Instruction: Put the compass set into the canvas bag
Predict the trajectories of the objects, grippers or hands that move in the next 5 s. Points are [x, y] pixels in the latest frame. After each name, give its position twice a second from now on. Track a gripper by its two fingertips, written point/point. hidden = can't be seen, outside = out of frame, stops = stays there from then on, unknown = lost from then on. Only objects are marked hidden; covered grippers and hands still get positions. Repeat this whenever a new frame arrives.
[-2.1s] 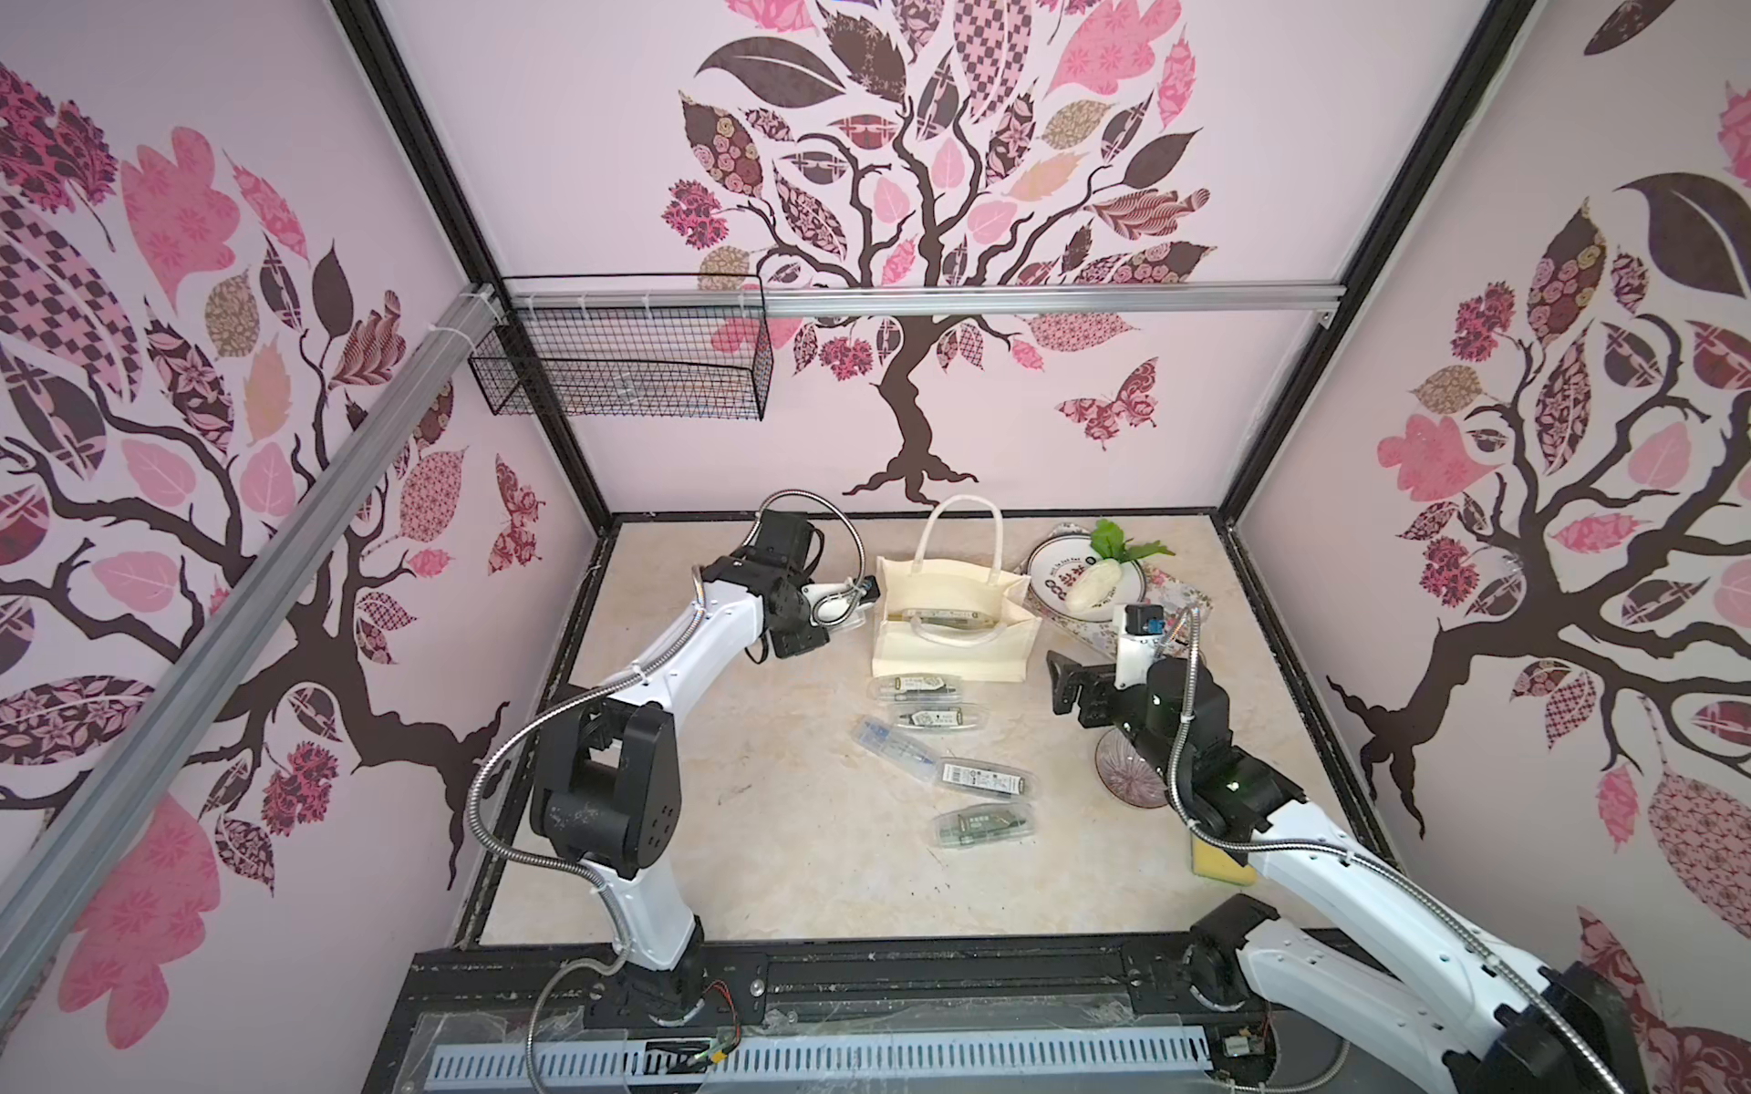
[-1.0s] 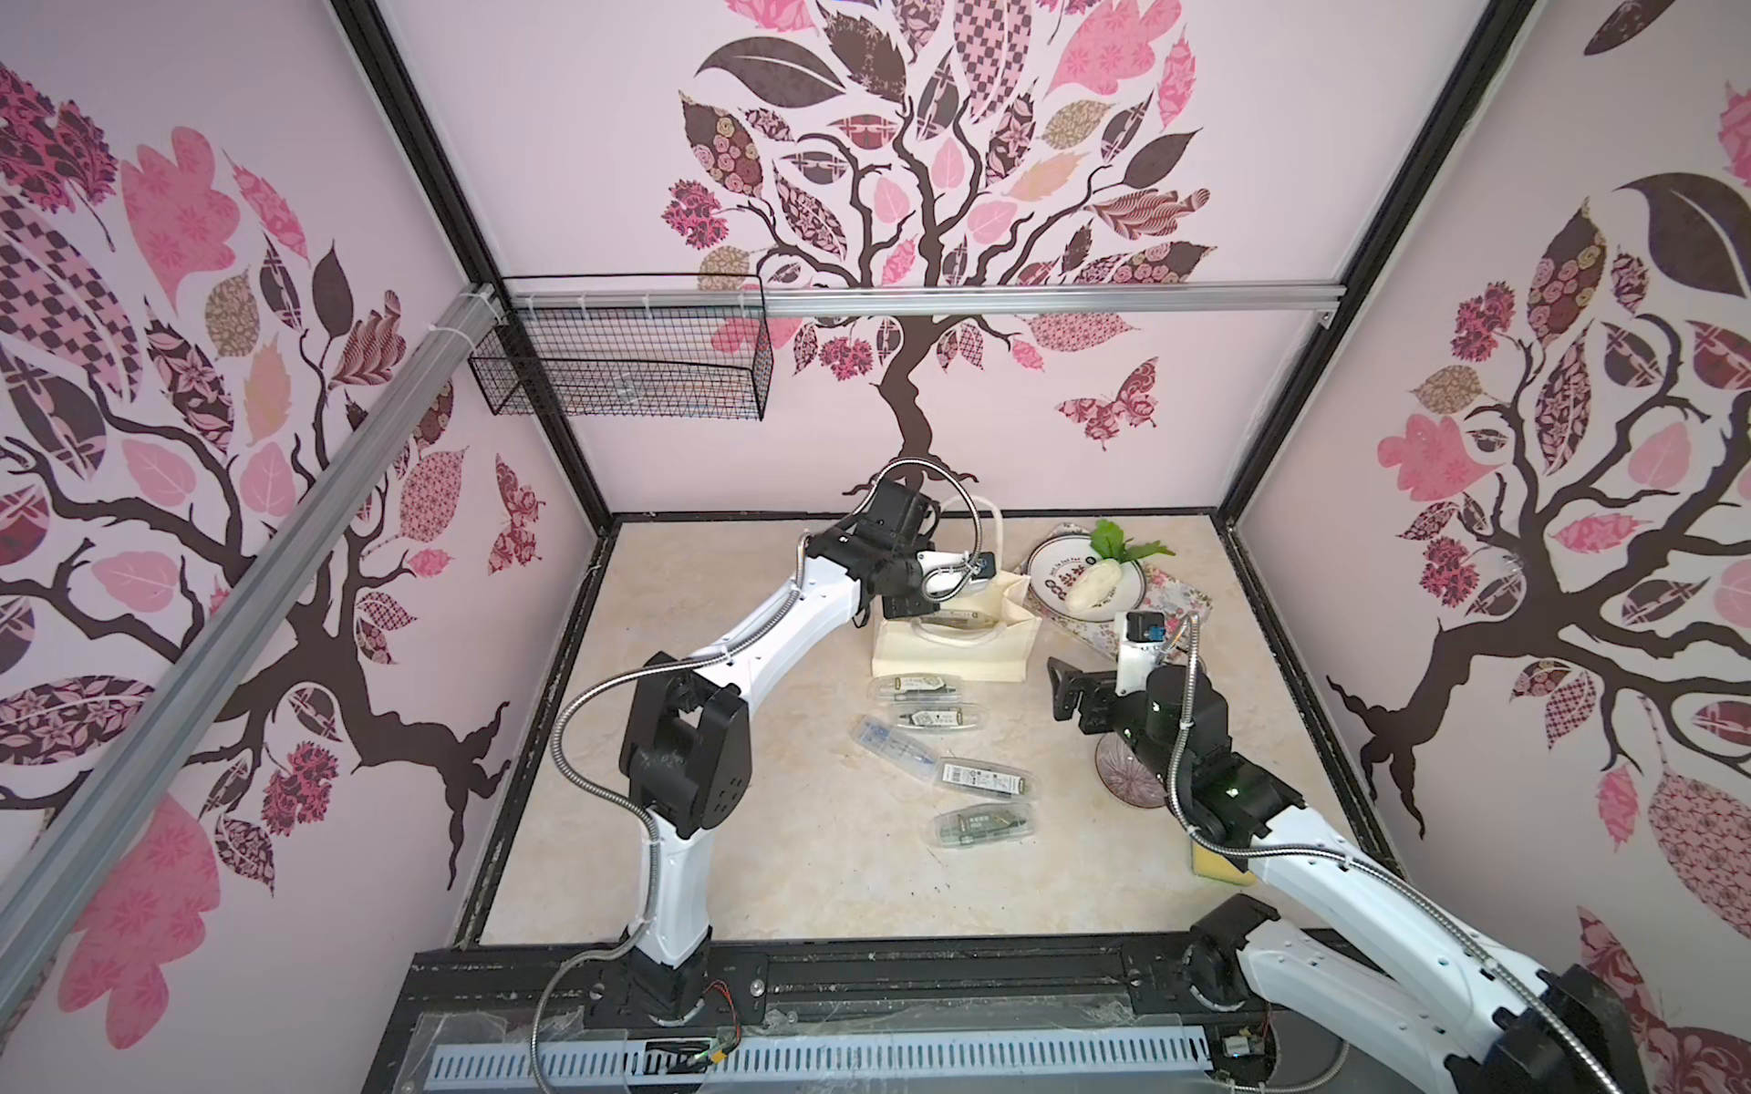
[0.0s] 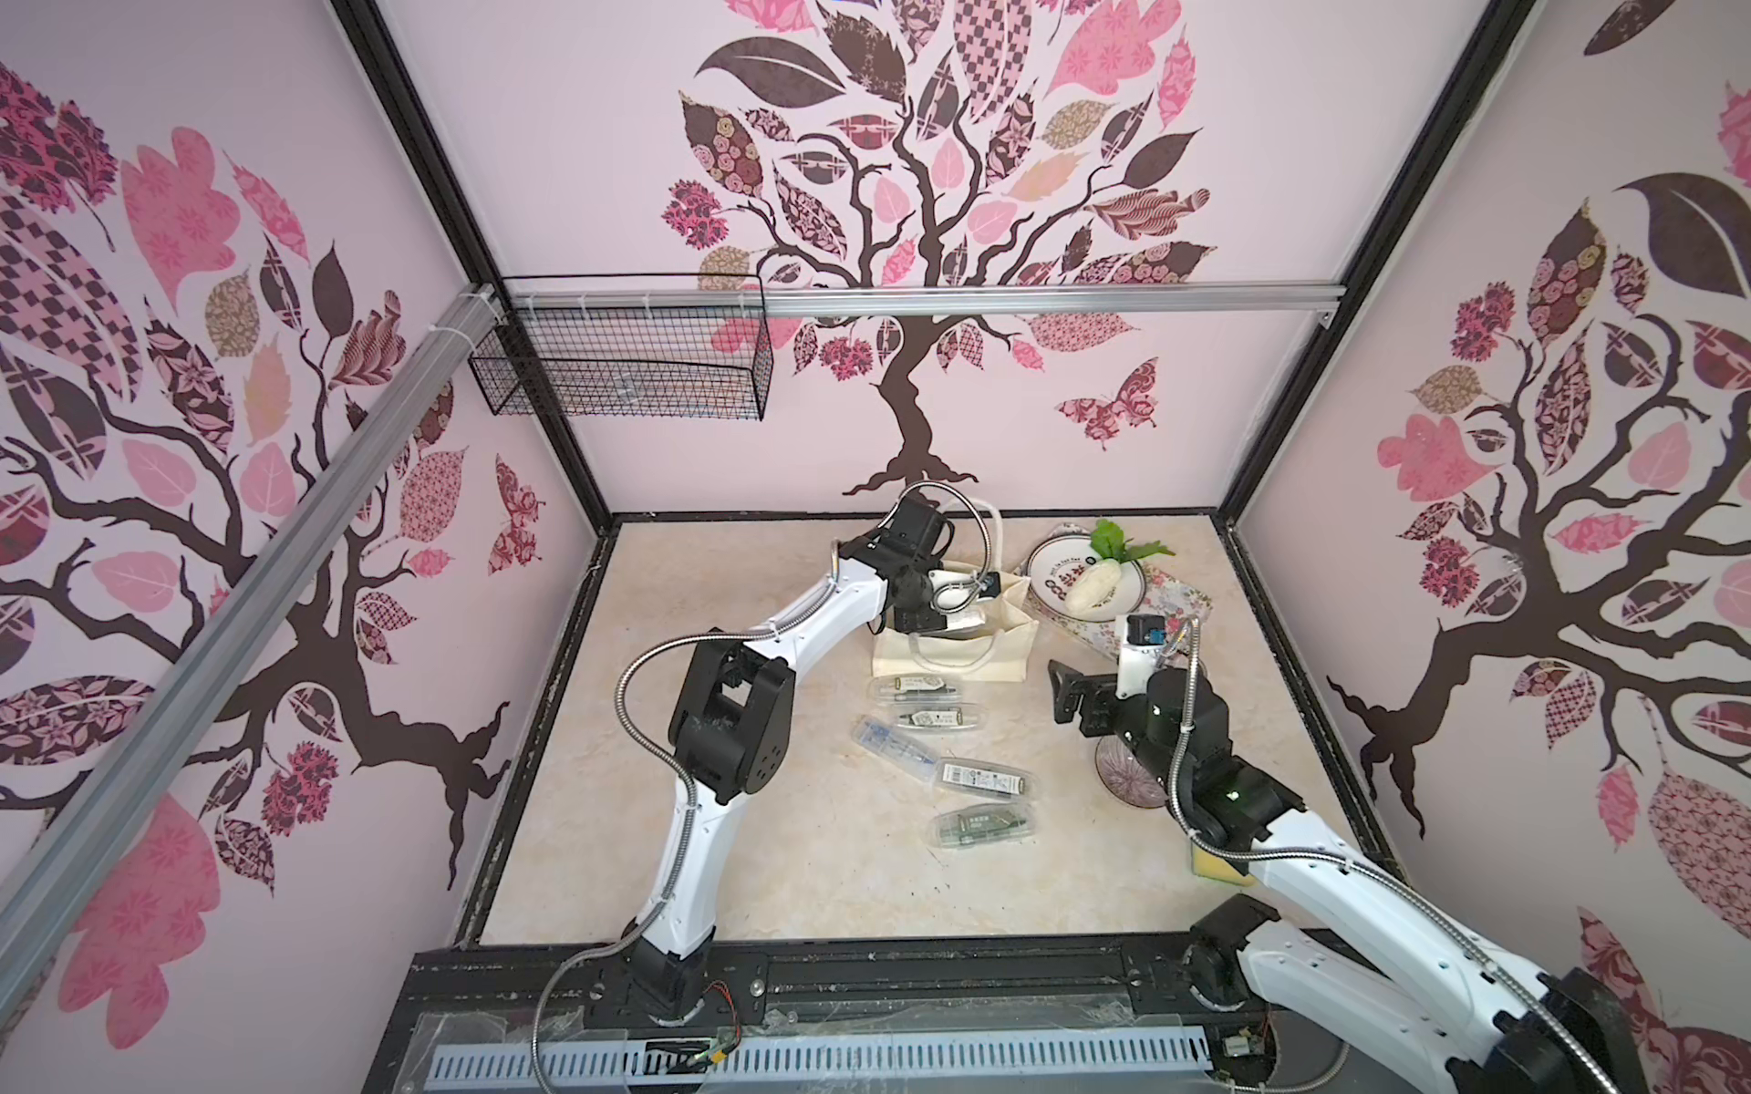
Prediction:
left gripper: [933, 635]/[930, 610] [936, 624]/[930, 591] [922, 574]/[911, 552] [876, 636]/[891, 581] [862, 662]/[866, 604] [843, 687]/[840, 626] [836, 697]/[834, 635] [832, 710]/[829, 649] [823, 717]/[818, 651] stops
right gripper: [1056, 722]/[1048, 659] [1056, 722]/[1048, 659] [1051, 728]/[1040, 667] [1033, 725]/[1017, 670] [1000, 730]/[980, 680] [974, 755]/[949, 711] [965, 798]/[932, 761] [937, 793]/[903, 758] [919, 791]/[892, 761] stops

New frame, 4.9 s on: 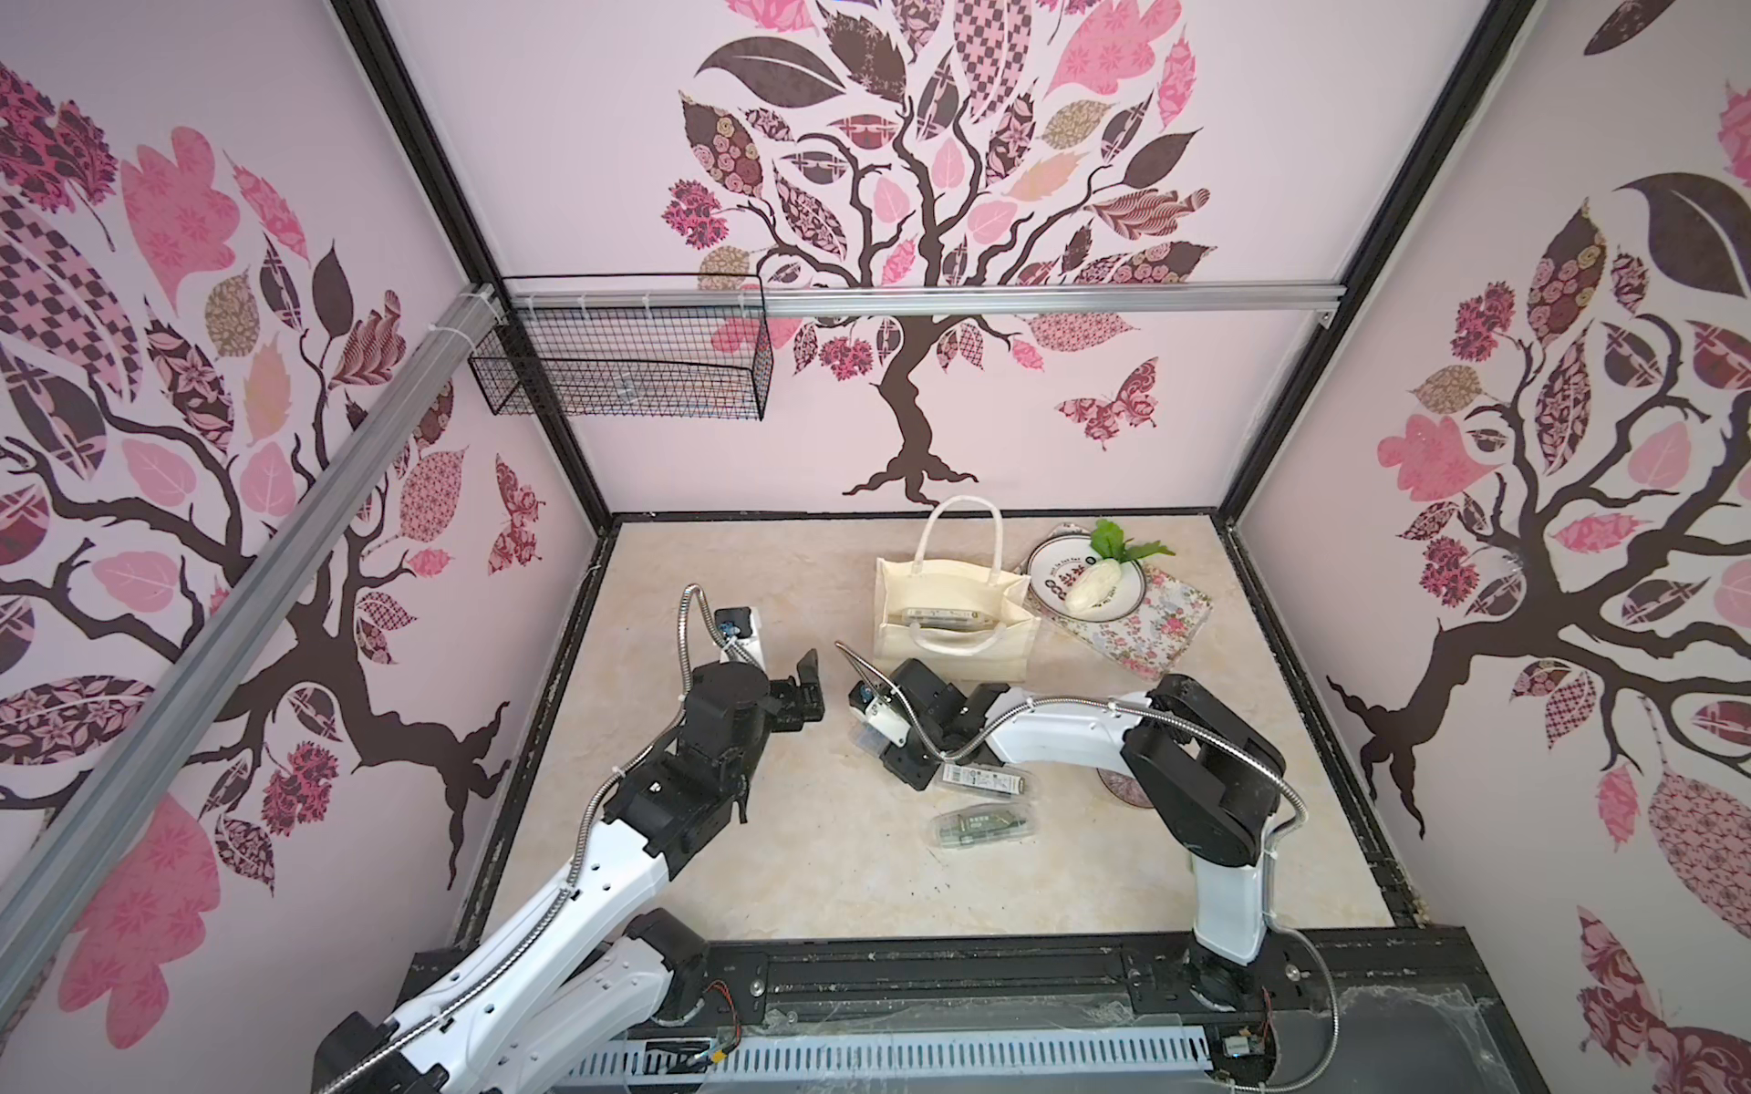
blue compass set case: [897, 747] [889, 744] [840, 684] [845, 585] [924, 551] [944, 603] [938, 619] stops
left gripper: [821, 717]/[813, 648] [813, 714]/[802, 643] [750, 708]/[717, 640] [763, 709]/[733, 643] [762, 717]/[735, 648] [775, 719]/[753, 651] [783, 720]/[762, 652] [787, 722]/[769, 655] [796, 725]/[781, 660] [807, 732]/[798, 668] [839, 733]/[840, 674]
right gripper: [911, 785]/[889, 760] [906, 782]/[884, 760] [875, 725]/[848, 706] [875, 629]/[851, 609] [945, 586]/[926, 566] [960, 630]/[946, 611] [954, 641]/[940, 621] [952, 643]/[936, 620] [957, 632]/[936, 602] [969, 607]/[945, 563] [1010, 640]/[996, 586]

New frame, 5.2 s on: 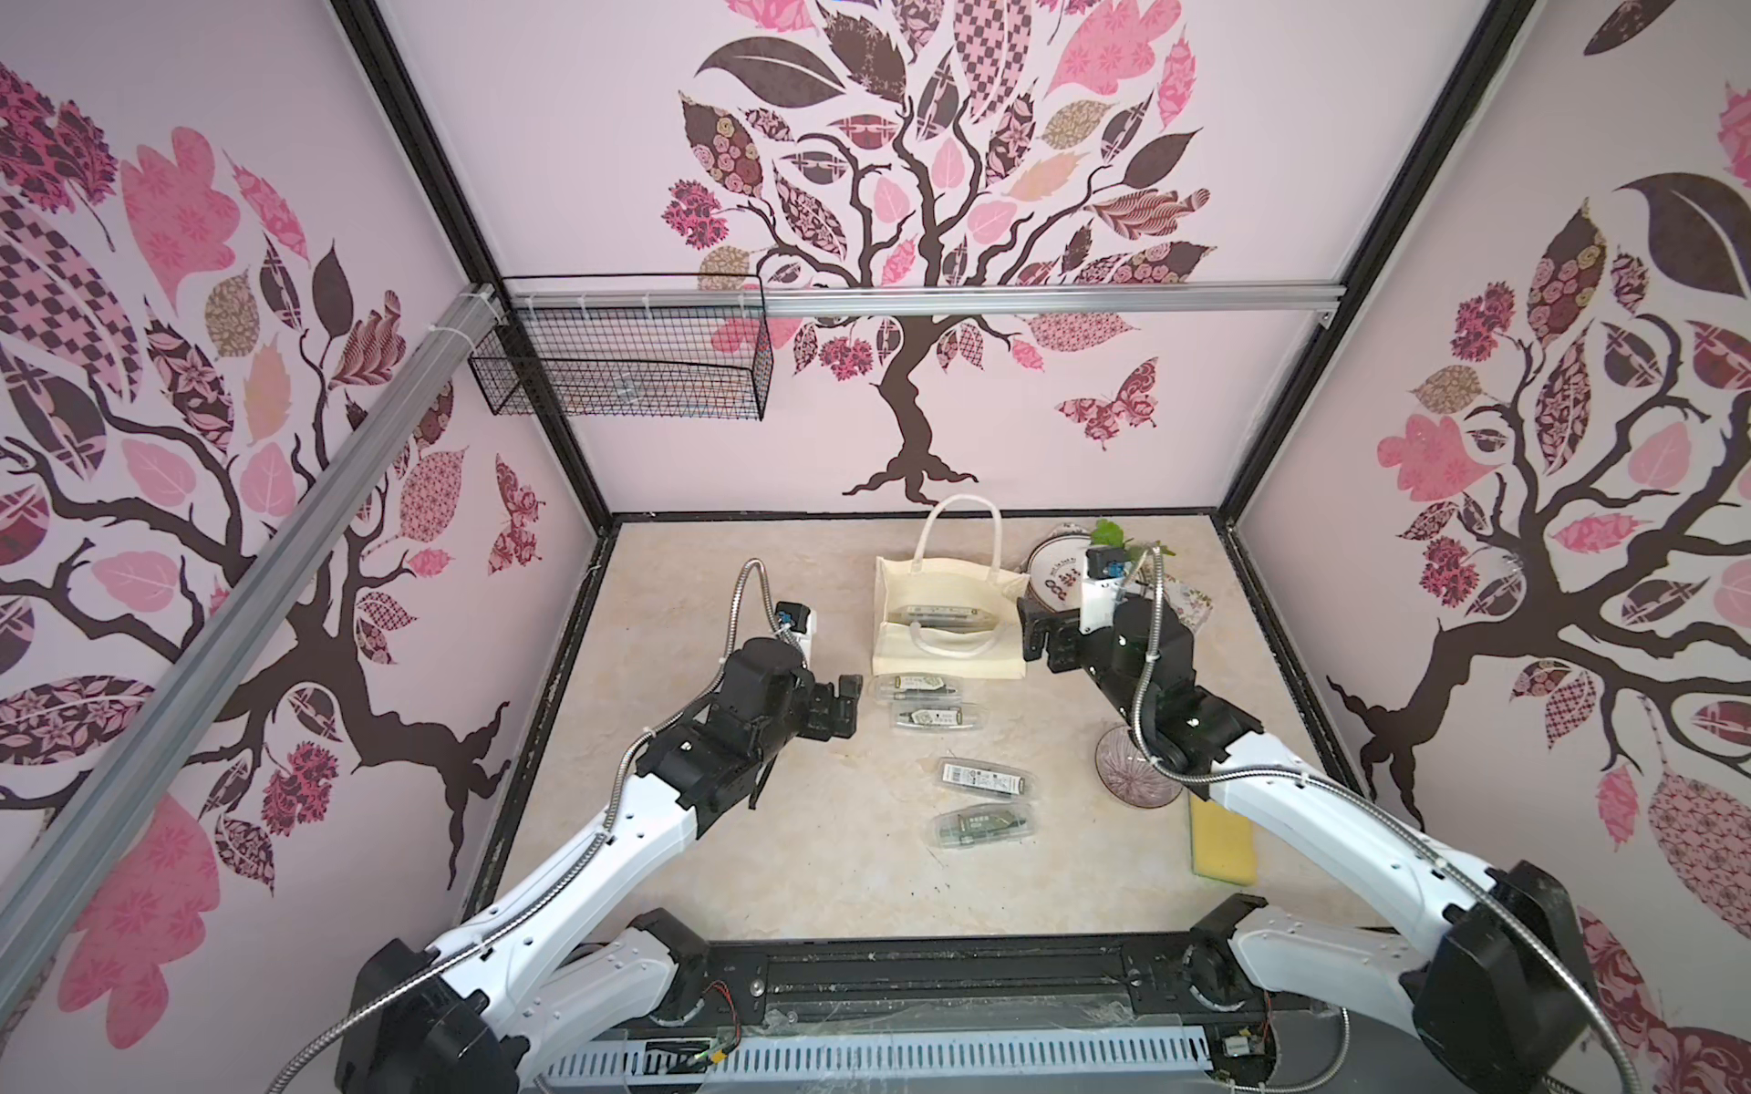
left gripper: [854, 733]/[859, 676] [933, 815]/[952, 782] [944, 859]/[971, 820] [961, 883]/[995, 851] [969, 874]/[1005, 845] [974, 864]/[1008, 838] [972, 852]/[1005, 827] [971, 848]/[1006, 824] [967, 858]/[997, 831] [959, 870]/[980, 841] [961, 861]/[977, 833]
right gripper: [1029, 659]/[1020, 602] [1056, 692]/[1053, 632] [1061, 714]/[1061, 656] stops

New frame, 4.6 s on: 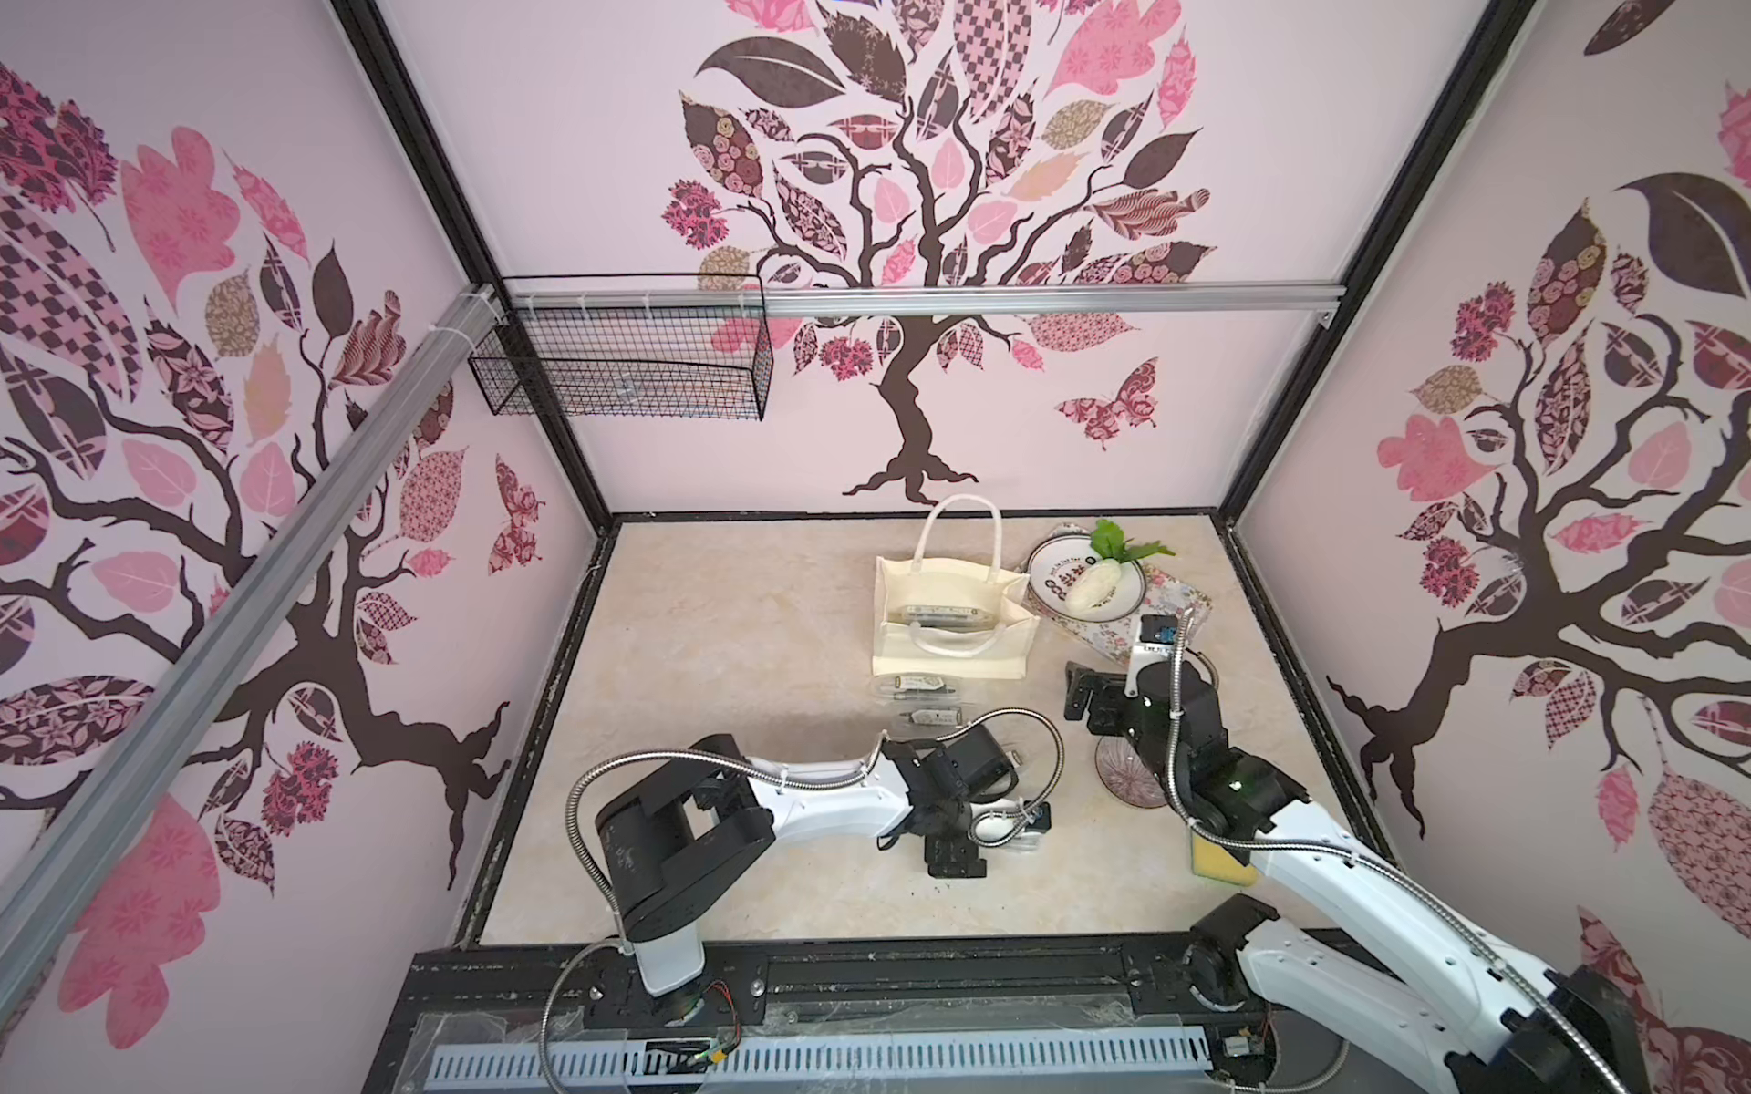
green compass set pack: [990, 831] [990, 831] [990, 823] [990, 801] hidden hidden hidden [925, 593] [935, 606] stops
left gripper: [958, 872]/[977, 842] [962, 858]/[977, 830] [963, 846]/[975, 821] [963, 826]/[974, 801] [918, 744]/[926, 719] [867, 690]/[875, 666] [872, 639]/[876, 615] [916, 610]/[916, 585] [926, 624]/[926, 596] [935, 631]/[933, 601] [941, 610]/[936, 577]
right gripper: [1067, 717]/[1067, 665] [1069, 717]/[1067, 665] [1071, 713]/[1070, 660] [1072, 711]/[1072, 656] [1072, 711]/[1072, 656] [1068, 715]/[1068, 659] [1063, 714]/[1063, 659] [1059, 719]/[1056, 662] [1056, 727]/[1053, 671] [1052, 733]/[1049, 678] [1045, 736]/[1036, 682]

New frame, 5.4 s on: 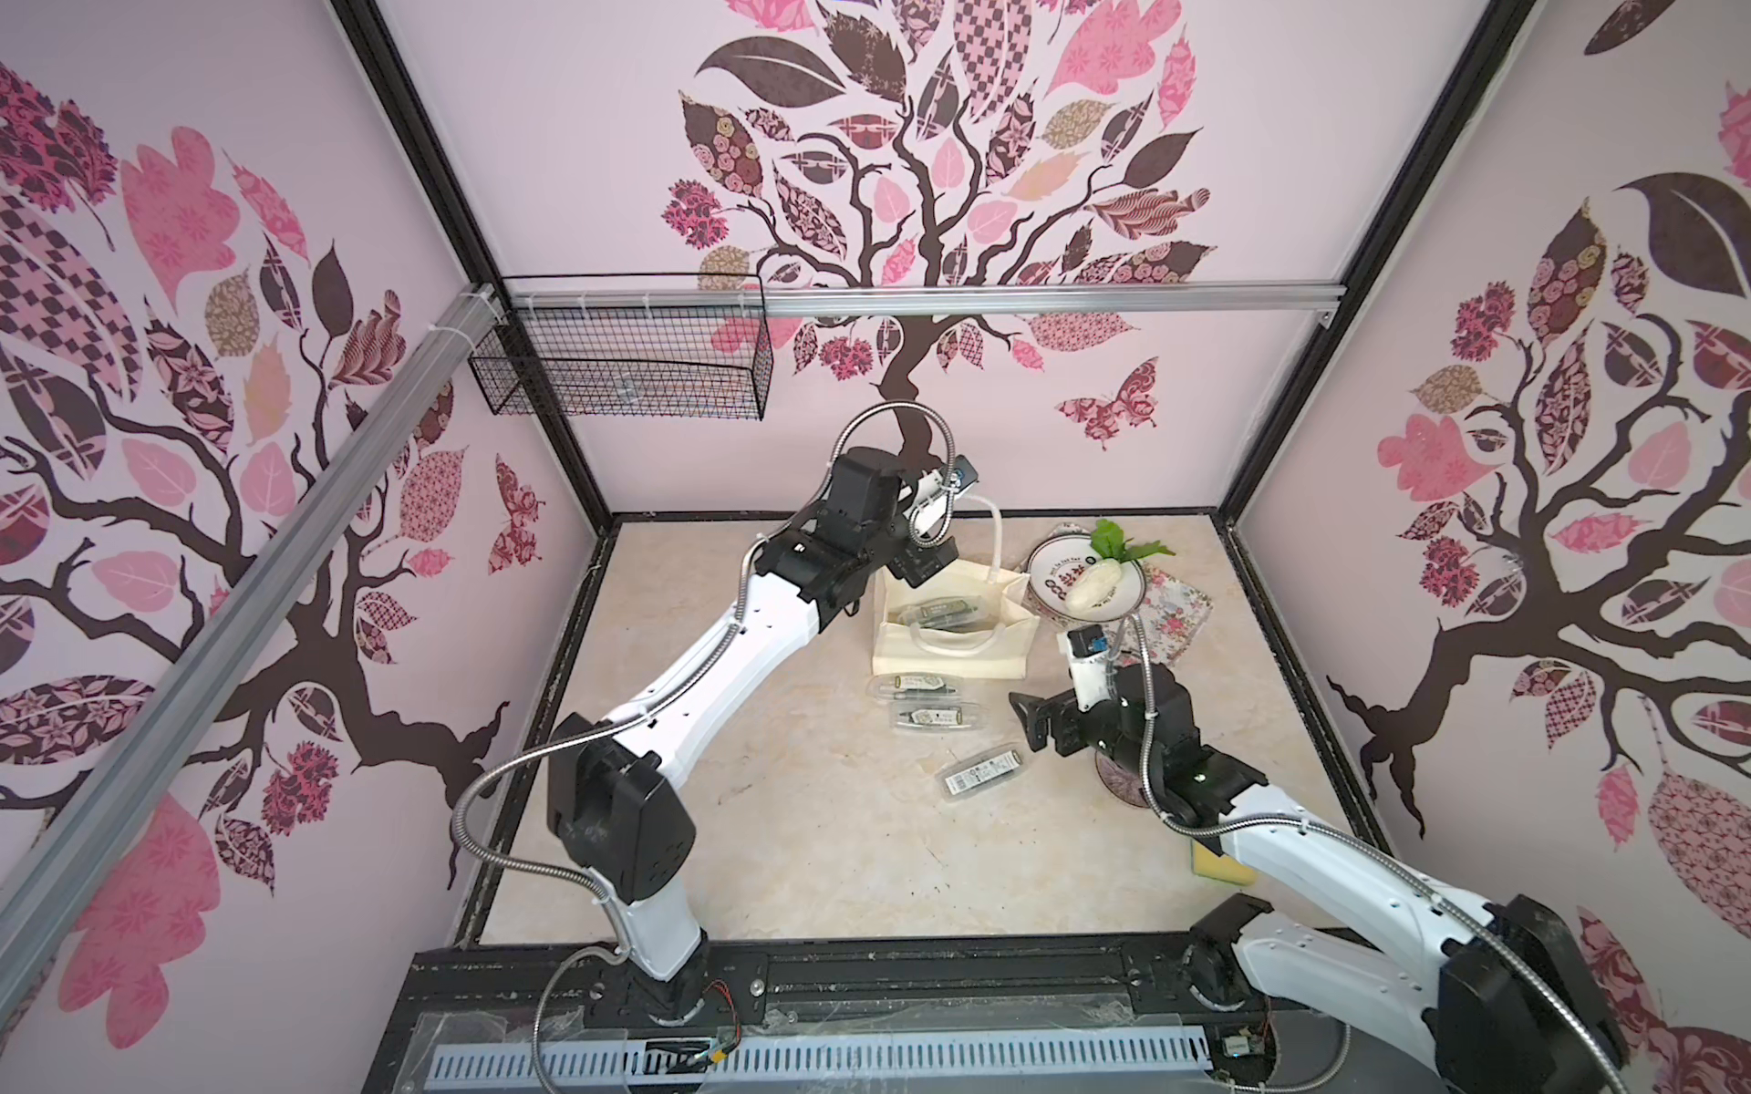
white-labelled compass set case: [982, 771] [982, 771] [982, 771] [982, 771] [982, 773] [982, 777] [976, 765] [948, 707] [898, 597] [908, 574] [938, 610]
left gripper: [938, 577]/[936, 544] [880, 671]/[897, 606] [843, 720]/[851, 648] [835, 733]/[843, 659] [832, 735]/[839, 660] [829, 738]/[835, 662] stops
right gripper: [1034, 749]/[1010, 695] [1015, 788]/[981, 748] [1015, 801]/[1009, 765] [1013, 806]/[1006, 772] [1006, 798]/[1002, 767] [1001, 793]/[999, 766] [995, 783]/[992, 759] [970, 734]/[965, 709] [917, 628]/[916, 605] [919, 601]/[922, 578] [944, 635]/[947, 610]

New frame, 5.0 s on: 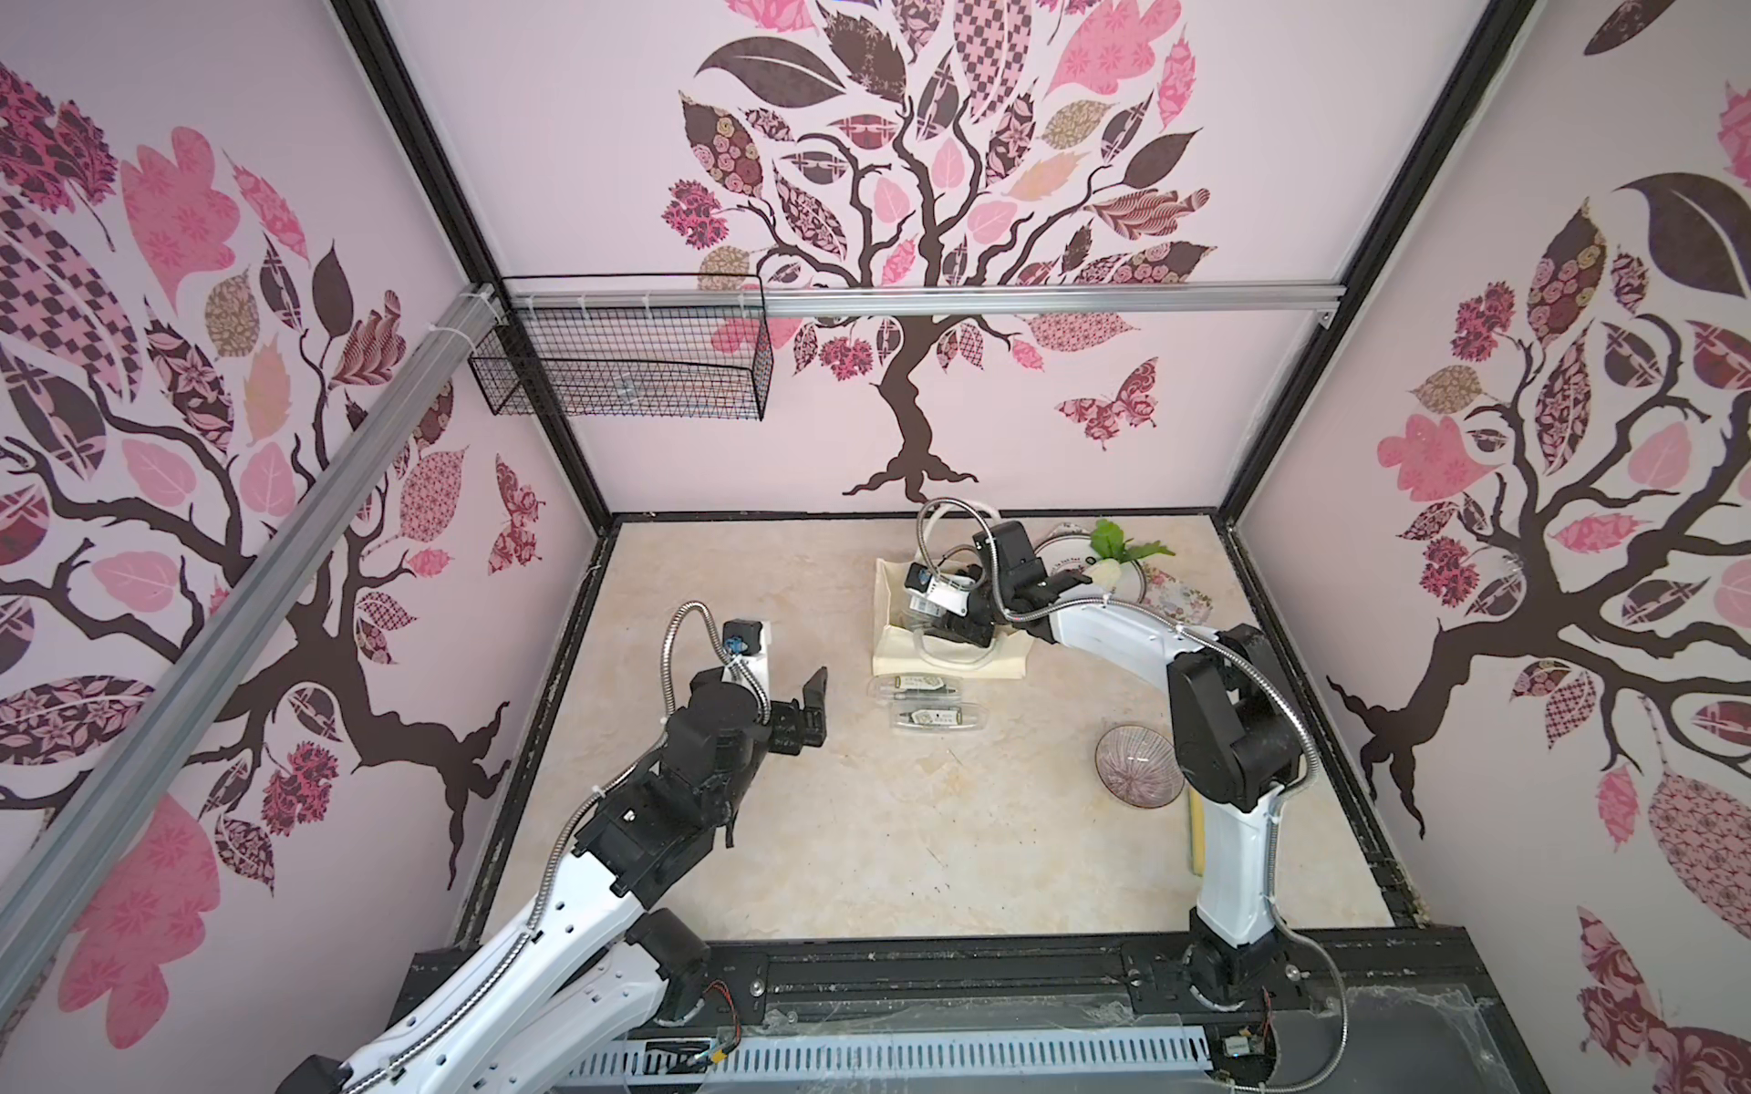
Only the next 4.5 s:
left gripper: [823, 741]/[826, 667] [823, 733]/[823, 659] [848, 733]/[859, 670] [869, 749]/[888, 707] [899, 770]/[906, 737] [908, 765]/[912, 729] [914, 756]/[916, 720] stops
right gripper: [944, 635]/[947, 610] [947, 637]/[947, 607] [960, 621]/[930, 585] [1006, 601]/[993, 543] [1065, 643]/[1068, 582] [1061, 676]/[1063, 619] [1063, 684]/[1063, 626] stops

